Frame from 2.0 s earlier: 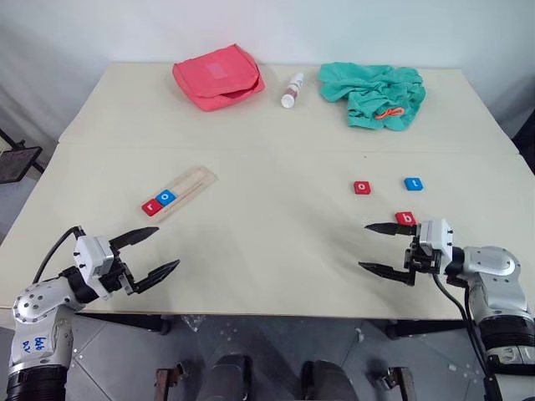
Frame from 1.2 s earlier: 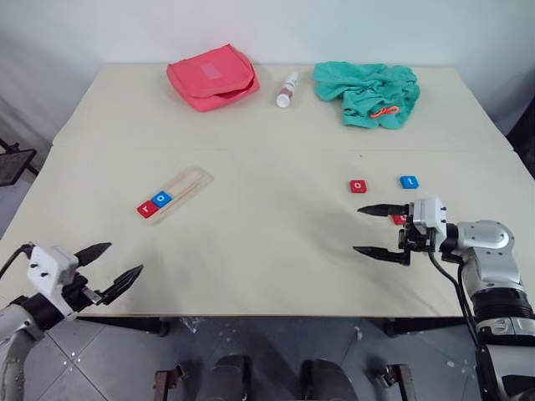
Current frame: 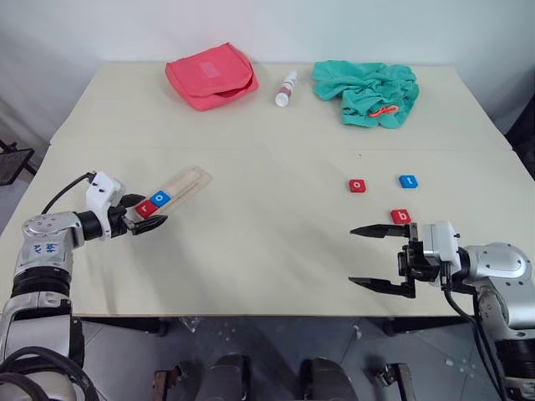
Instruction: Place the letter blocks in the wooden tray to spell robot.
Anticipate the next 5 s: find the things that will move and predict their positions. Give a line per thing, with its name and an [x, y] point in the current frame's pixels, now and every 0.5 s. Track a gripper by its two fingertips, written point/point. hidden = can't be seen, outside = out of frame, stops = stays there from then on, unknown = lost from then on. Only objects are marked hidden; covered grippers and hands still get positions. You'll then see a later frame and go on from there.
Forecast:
wooden tray: [173, 195] [176, 194] [186, 195] [245, 212] [279, 228] [306, 242] [308, 251] stops
red letter r block: [145, 209] [149, 208] [158, 206] [215, 218] [246, 229] [271, 240] [274, 248] stops
blue letter o block: [160, 198] [162, 198] [173, 198] [230, 214] [262, 227] [288, 239] [292, 248] stops
left gripper: [145, 197]/[168, 217] [150, 195]/[171, 216] [157, 197]/[174, 217] [220, 206]/[229, 232] [253, 217]/[259, 246] [280, 227]/[283, 258] [282, 236]/[287, 270] [265, 208]/[269, 248] [234, 207]/[238, 248] [232, 216]/[234, 256] [231, 219]/[233, 259]
right gripper: [349, 231]/[348, 278] [352, 232]/[349, 278] [353, 223]/[349, 268] [364, 226]/[363, 270] [382, 235]/[378, 278] [397, 244]/[391, 286] [399, 246]/[392, 287] [426, 229]/[402, 260] [443, 229]/[408, 246] [457, 231]/[423, 246] [462, 228]/[428, 242]

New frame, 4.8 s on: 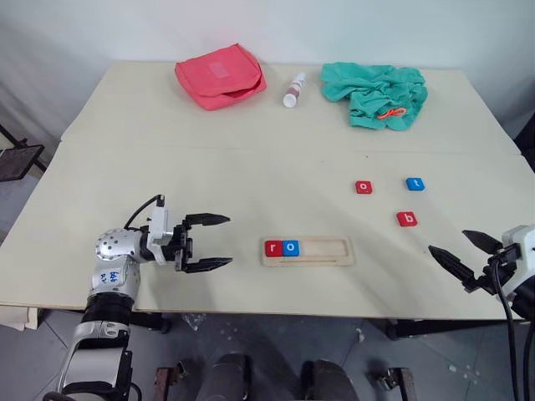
red letter b block: [406, 219] [406, 219] [406, 218] [405, 218] [403, 231] [401, 243] [391, 254] [391, 254] [392, 254] [390, 253] [375, 234]
left gripper: [231, 220]/[232, 260] [232, 219]/[234, 259] [237, 226]/[239, 267] [240, 231]/[242, 273] [230, 230]/[233, 271] [220, 229]/[223, 269] [221, 226]/[224, 268] [220, 236]/[222, 278] [219, 245]/[221, 290] [220, 249]/[222, 295] [220, 244]/[223, 288]
right gripper: [461, 231]/[428, 246] [462, 222]/[428, 237] [439, 218]/[406, 228] [419, 214]/[388, 221] [414, 228]/[389, 232] [409, 242]/[390, 243] [403, 246]/[369, 245] [405, 228]/[382, 257] [395, 236]/[395, 272] [383, 236]/[389, 270] [372, 224]/[374, 246]

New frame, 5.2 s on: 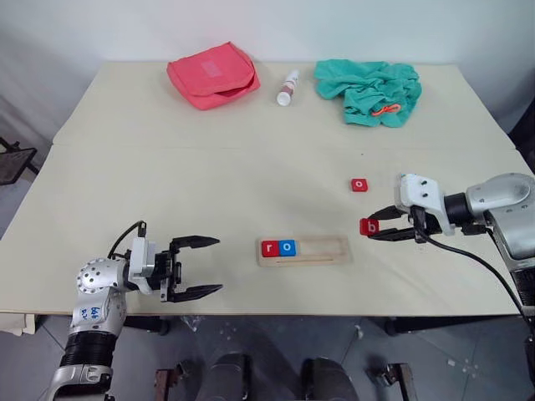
red letter b block: [369, 226] [315, 233] [305, 244] [305, 247] [304, 247] [305, 247] [307, 247] [308, 247] [305, 247] stops
left gripper: [220, 241]/[223, 286] [224, 237]/[227, 281] [223, 239]/[226, 282] [223, 237]/[227, 280] [225, 235]/[229, 279] [226, 231]/[230, 274] [225, 228]/[229, 270] [224, 227]/[229, 268] [227, 226]/[232, 268] [226, 230]/[231, 273] [225, 232]/[231, 275]
right gripper: [368, 219]/[368, 236] [314, 226]/[313, 243] [303, 235]/[303, 252] [302, 228]/[303, 262] [373, 195]/[355, 223] [422, 200]/[395, 222] [430, 207]/[401, 227] [432, 210]/[403, 229] [426, 190]/[394, 206] [385, 179]/[356, 188] [367, 180]/[343, 186]

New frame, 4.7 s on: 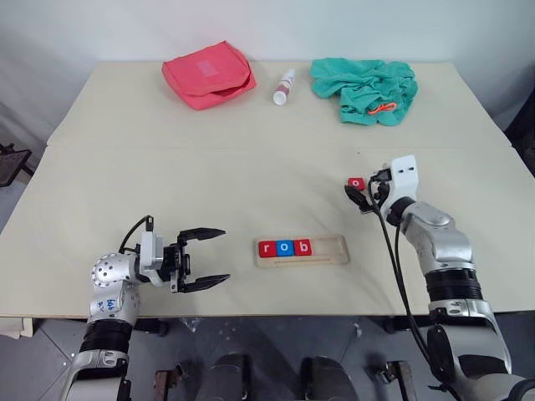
red letter o block: [356, 184] [352, 185] [365, 201] [387, 230] [383, 241] [381, 241] [382, 241] [373, 234] [346, 230] [323, 243] [319, 246]
left gripper: [226, 232]/[231, 275] [224, 232]/[231, 275] [220, 233]/[226, 276] [214, 235]/[218, 277] [212, 234]/[217, 276] [213, 234]/[217, 276] [214, 237]/[217, 280] [216, 237]/[219, 281] [218, 235]/[222, 278] [219, 238]/[222, 281] [220, 240]/[223, 284]
right gripper: [372, 179]/[344, 185] [363, 181]/[342, 186] [373, 199]/[356, 201] [395, 227]/[376, 228] [396, 233]/[368, 234] [398, 224]/[376, 245] [387, 226]/[380, 253] [368, 225]/[368, 246] [341, 221]/[341, 240] [317, 233]/[318, 252] [311, 230]/[313, 259]

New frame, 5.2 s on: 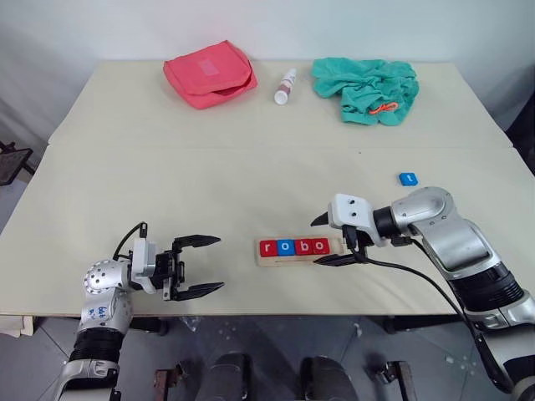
blue letter t block: [409, 179] [405, 177] [409, 179] [410, 180] [405, 178] [398, 175] [394, 196] [391, 223] [390, 239] stops
left gripper: [221, 240]/[224, 283] [223, 236]/[227, 280] [223, 229]/[228, 271] [223, 225]/[227, 266] [220, 236]/[223, 279] [217, 240]/[222, 284] [216, 235]/[221, 278] [216, 228]/[221, 269] [219, 228]/[224, 269] [222, 235]/[226, 277] [222, 245]/[227, 290]
right gripper: [310, 225]/[313, 261] [350, 211]/[341, 244] [449, 219]/[415, 229] [459, 203]/[420, 208] [426, 179]/[394, 186] [408, 175]/[388, 179] [403, 198]/[385, 200] [401, 226]/[382, 227] [404, 243]/[372, 245] [400, 228]/[379, 253] [387, 230]/[381, 255]

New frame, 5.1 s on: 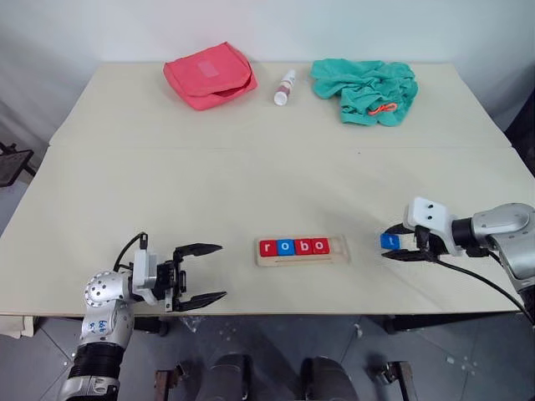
blue letter t block: [390, 241] [362, 231] [339, 241] [334, 243] stops
left gripper: [222, 247]/[227, 293] [223, 241]/[228, 285] [225, 242]/[230, 287] [224, 242]/[230, 287] [225, 239]/[231, 283] [225, 238]/[232, 282] [226, 237]/[232, 281] stops
right gripper: [385, 232]/[381, 255] [358, 221]/[355, 240] [334, 231]/[334, 249] [330, 229]/[331, 252] [335, 225]/[335, 244] [331, 225]/[331, 236] [326, 224]/[327, 229] [327, 226]/[328, 229] [329, 236]/[330, 240] [324, 230]/[325, 233] [320, 222]/[320, 226]

